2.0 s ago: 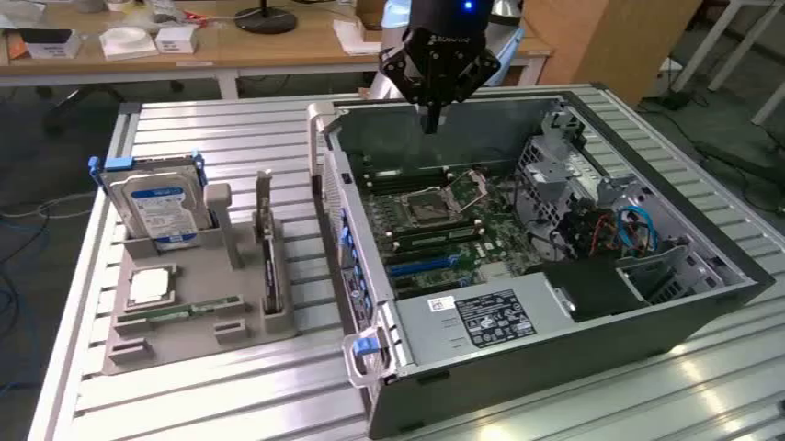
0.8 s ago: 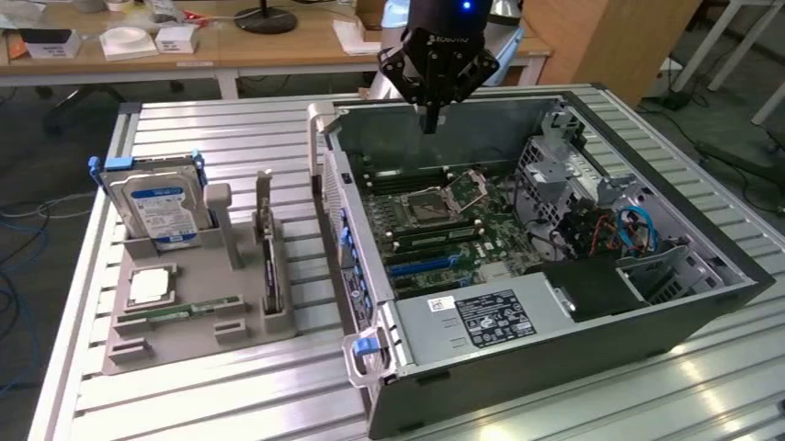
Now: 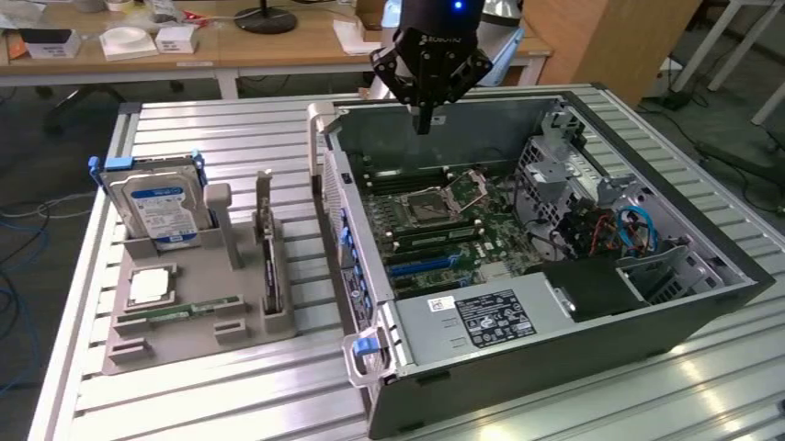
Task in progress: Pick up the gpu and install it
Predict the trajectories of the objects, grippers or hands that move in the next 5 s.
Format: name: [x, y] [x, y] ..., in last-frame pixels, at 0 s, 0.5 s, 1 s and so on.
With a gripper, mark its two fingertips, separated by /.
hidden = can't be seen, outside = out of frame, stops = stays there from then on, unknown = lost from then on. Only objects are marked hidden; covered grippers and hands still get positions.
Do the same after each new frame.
gripper: [420, 131]/[420, 131] [417, 132]/[416, 132] [413, 132]/[413, 132] [411, 132]/[411, 132] [410, 132]/[409, 132] [407, 132]/[407, 132] [405, 133]/[405, 133] [402, 133]/[402, 133] [399, 133]/[399, 133] stops

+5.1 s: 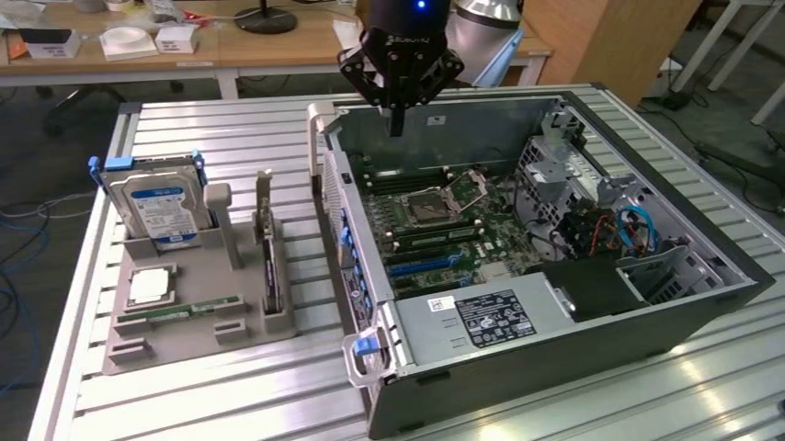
gripper: [394, 134]/[394, 134] [390, 134]/[390, 134] [388, 134]/[388, 134] [385, 134]/[385, 134] [383, 135]/[383, 135] [381, 135]/[381, 135] [379, 135]/[379, 135] [377, 135]/[377, 135] stops

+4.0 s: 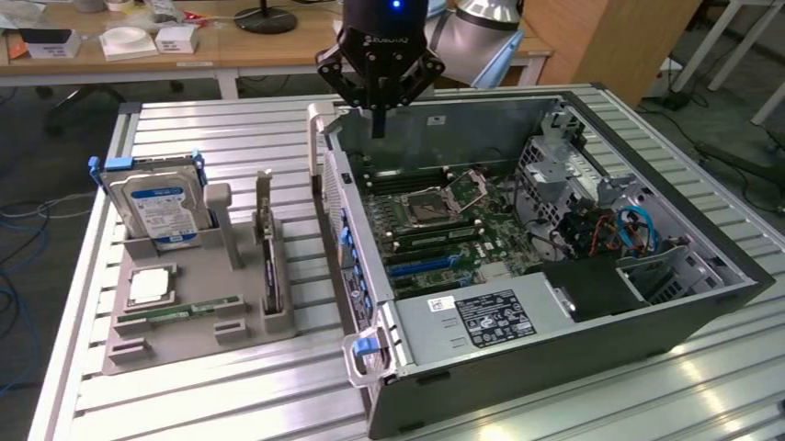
gripper: [375, 135]/[375, 135] [374, 135]/[374, 135] [372, 136]/[372, 136] [370, 136]/[370, 136] [367, 136]/[366, 136] [362, 136]/[362, 136] [357, 137]/[357, 137] [353, 137]/[353, 137] [348, 138]/[348, 138] [343, 138]/[343, 138] [338, 139]/[338, 139]

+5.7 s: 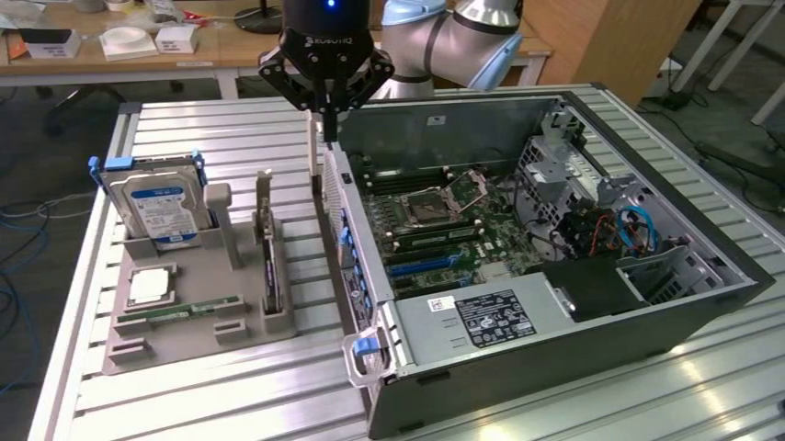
gripper: [330, 139]/[330, 139] [325, 140]/[324, 140] [319, 140]/[319, 140] [312, 141]/[311, 141] [304, 142]/[304, 142] [297, 142]/[297, 142] [290, 143]/[290, 143] [281, 144]/[281, 144] [272, 145]/[272, 145] [264, 145]/[264, 145] [256, 146]/[256, 146]

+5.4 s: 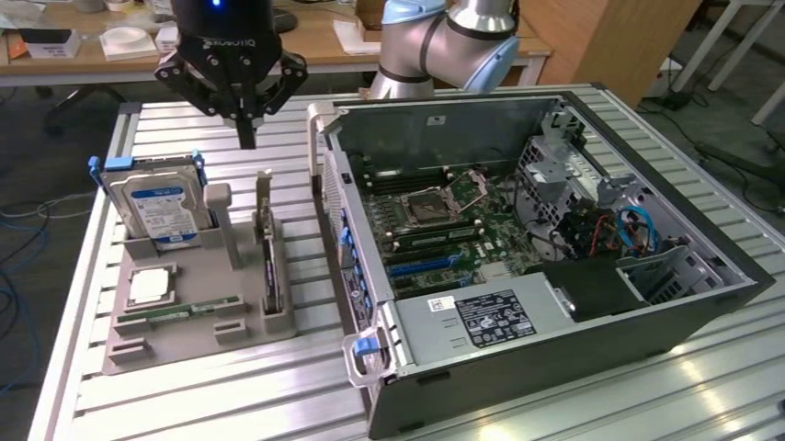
gripper: [250, 147]/[249, 147] [248, 147]/[247, 147] [247, 147]/[247, 147] [251, 147]/[244, 147] [260, 146]/[235, 147] [266, 145]/[228, 147] [269, 145]/[225, 146] [269, 145]/[225, 146] [262, 146]/[232, 147] [251, 147]/[244, 147] [247, 147]/[247, 147]

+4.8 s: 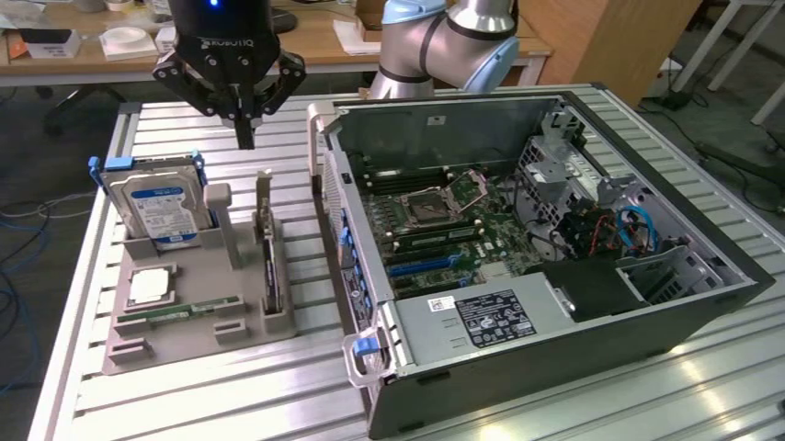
gripper: [247, 147]/[247, 147] [247, 147]/[247, 147] [247, 147]/[247, 147] [251, 148]/[244, 148] [260, 148]/[235, 149] [263, 148]/[231, 150] stops

